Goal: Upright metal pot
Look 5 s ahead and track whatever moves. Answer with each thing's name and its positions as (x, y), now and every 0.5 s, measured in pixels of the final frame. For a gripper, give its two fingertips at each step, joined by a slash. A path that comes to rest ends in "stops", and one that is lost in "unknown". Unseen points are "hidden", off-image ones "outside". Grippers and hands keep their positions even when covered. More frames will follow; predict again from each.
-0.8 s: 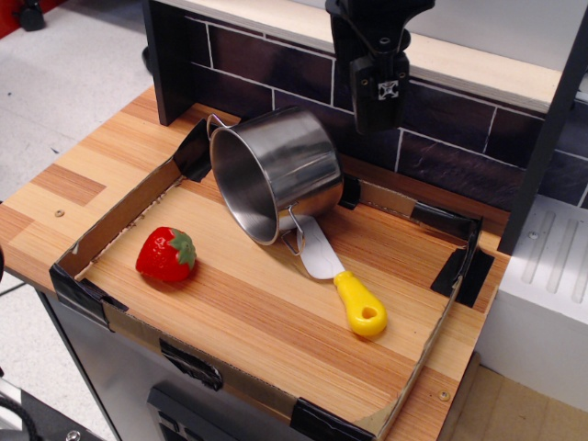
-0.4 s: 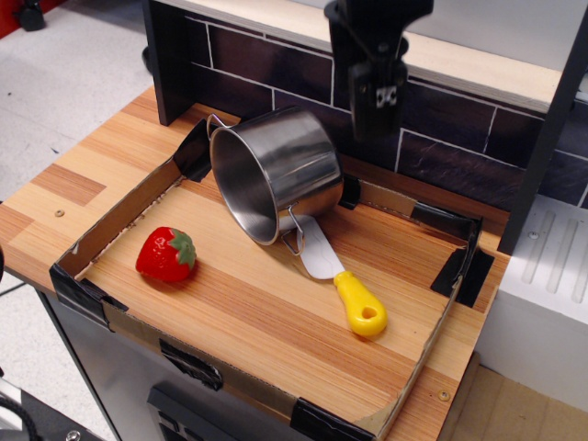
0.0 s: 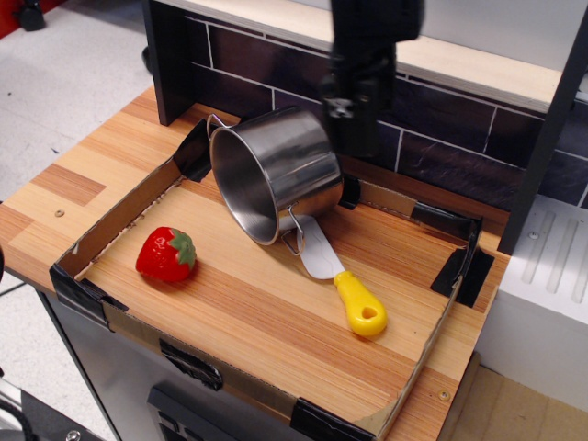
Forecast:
metal pot: (276, 175) (276, 175) (276, 175) (275, 174) (270, 172) (263, 165) (256, 158) (235, 140) (212, 125) (203, 141) (195, 169)
black robot gripper: (356, 154)/(375, 110) (307, 157)/(359, 122) (288, 195)/(356, 172) (270, 211)/(340, 187) (263, 219)/(329, 193) (265, 218)/(313, 200) (267, 217)/(297, 207) (252, 197)/(273, 193) (234, 180)/(252, 182) (225, 194)/(243, 198) (216, 212)/(235, 218)

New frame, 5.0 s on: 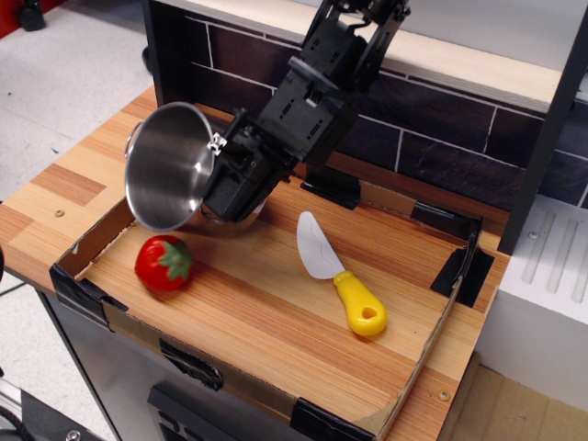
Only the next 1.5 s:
metal pot: (195, 169) (192, 184) (195, 190) (198, 191)
red toy strawberry: (164, 263) (161, 267) (150, 279) (144, 284)
black robot gripper: (216, 212)/(235, 218) (217, 195)/(260, 200) (234, 147)/(296, 134) (242, 82)/(321, 58)

